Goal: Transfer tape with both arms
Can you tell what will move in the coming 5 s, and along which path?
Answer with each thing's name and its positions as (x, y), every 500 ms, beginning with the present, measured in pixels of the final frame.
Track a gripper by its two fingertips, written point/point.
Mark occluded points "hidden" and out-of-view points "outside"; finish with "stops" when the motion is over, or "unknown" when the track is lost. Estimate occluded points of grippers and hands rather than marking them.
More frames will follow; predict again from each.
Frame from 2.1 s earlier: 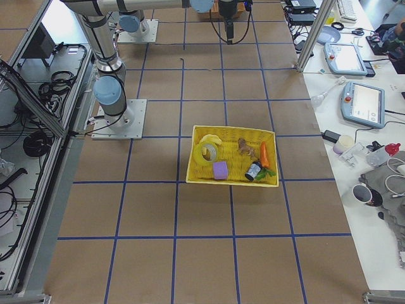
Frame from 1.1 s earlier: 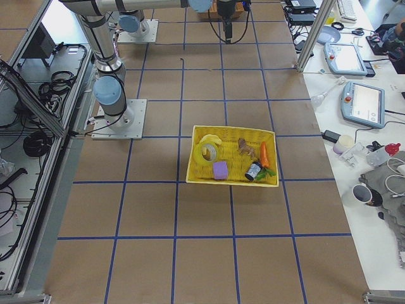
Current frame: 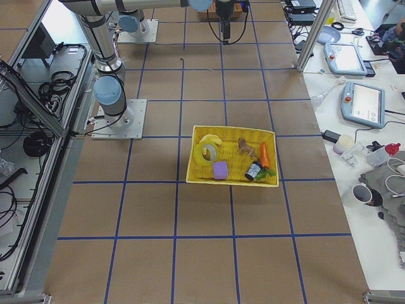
yellow tape roll: (206, 153) (206, 153) (206, 153) (206, 153) (206, 153) (207, 152) (211, 148) (217, 141) (241, 98) (223, 81) (204, 64)
robot's right gripper: (224, 32)/(226, 44) (225, 40)/(226, 52) (231, 68)/(231, 82) (224, 100)/(228, 117) (207, 124)/(213, 142) (203, 137)/(207, 152) (204, 144)/(205, 148) (217, 127)/(218, 131) (237, 88)/(238, 91) (229, 62)/(229, 65) (206, 54)/(205, 57)

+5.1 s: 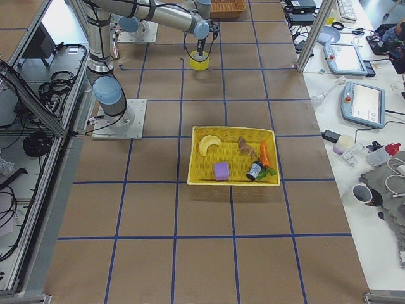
yellow tape roll: (199, 60) (195, 64) (192, 67) (192, 67) (192, 67) (192, 67) (192, 67) (192, 68) (193, 69) (196, 68) (200, 60)
robot's left gripper: outside outside outside outside outside (213, 12)/(212, 20) (201, 38)/(201, 46) (193, 49)/(194, 58) (196, 57)/(197, 65) (195, 65)/(195, 67) (198, 60)/(198, 62)
robot's right gripper: (202, 54)/(201, 56) (195, 59)/(194, 62) (200, 52)/(197, 60) (214, 38)/(211, 47) (219, 31)/(221, 42) (218, 22)/(220, 33) stops

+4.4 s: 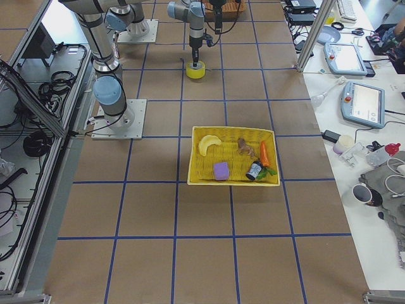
yellow tape roll: (196, 70) (200, 62) (202, 56) hidden hidden hidden (223, 6) stops
robot's left gripper: (195, 65)/(195, 67) (197, 61)/(197, 63) (208, 40)/(208, 42) (217, 7)/(216, 9) outside outside outside outside outside outside outside

